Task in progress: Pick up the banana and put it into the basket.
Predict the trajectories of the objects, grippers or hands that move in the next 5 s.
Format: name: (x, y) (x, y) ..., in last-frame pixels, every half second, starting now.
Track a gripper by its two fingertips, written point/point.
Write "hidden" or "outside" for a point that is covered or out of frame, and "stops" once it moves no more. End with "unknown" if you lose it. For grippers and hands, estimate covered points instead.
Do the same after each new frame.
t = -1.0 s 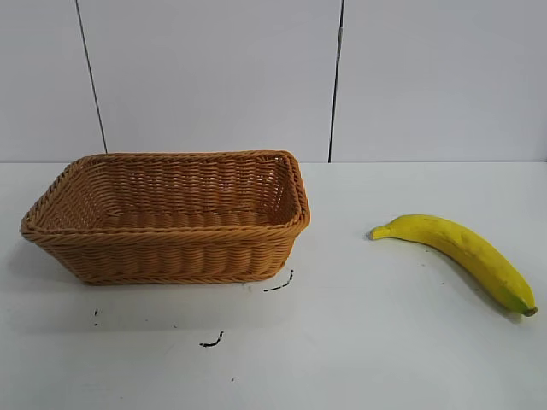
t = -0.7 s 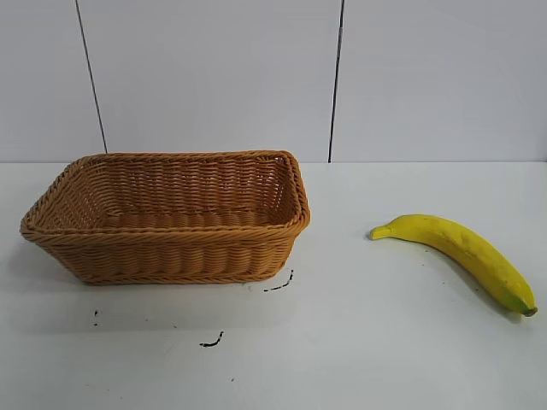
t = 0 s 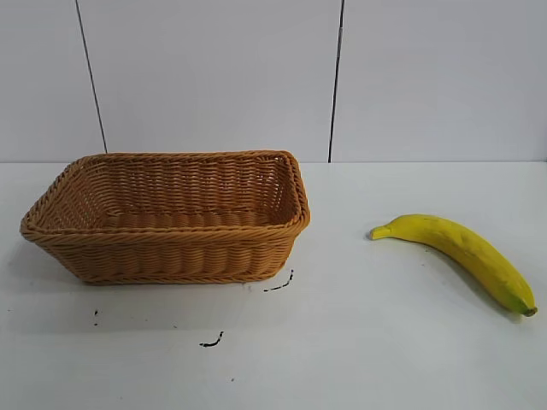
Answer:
yellow banana: (463, 251) (463, 251) (463, 251) (463, 251) (463, 251) (463, 237) (444, 164) (408, 63) (221, 82) (164, 160) (163, 175)
black robot gripper: outside outside (475, 177)/(545, 165) (442, 237)/(513, 224) (434, 262)/(500, 250) (447, 249)/(493, 238) (434, 174)/(472, 160) (398, 74)/(436, 55) (220, 97)/(247, 72) (160, 177)/(188, 160) (157, 190)/(190, 173)

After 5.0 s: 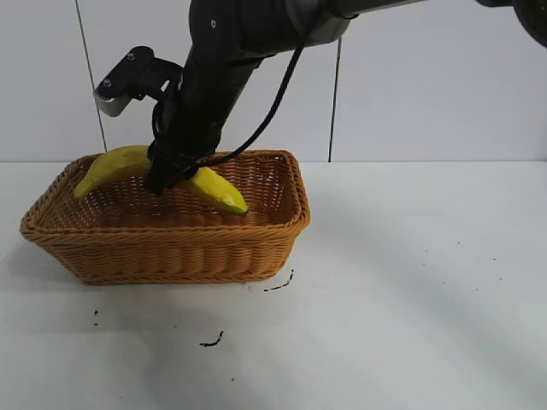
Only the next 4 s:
yellow banana: (162, 173) (173, 191) (184, 208) (186, 212) stops
black robot gripper: (154, 193)/(185, 175) (189, 158)/(239, 145) (224, 122)/(292, 114) (352, 115)/(425, 116) outside outside outside outside outside

